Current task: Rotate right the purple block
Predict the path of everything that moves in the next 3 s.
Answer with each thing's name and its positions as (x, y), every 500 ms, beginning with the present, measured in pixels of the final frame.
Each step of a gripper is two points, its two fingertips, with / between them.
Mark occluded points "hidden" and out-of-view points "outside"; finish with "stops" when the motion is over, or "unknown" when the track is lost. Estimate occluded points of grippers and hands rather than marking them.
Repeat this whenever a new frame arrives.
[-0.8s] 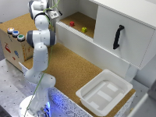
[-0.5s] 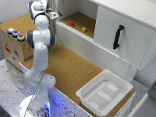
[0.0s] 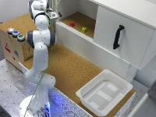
gripper: (46, 24)/(43, 24) (46, 23)/(43, 22) (45, 23)/(43, 22) (44, 24)/(42, 23) (46, 24)/(44, 23) (47, 23)/(44, 20) (48, 20)/(41, 17)

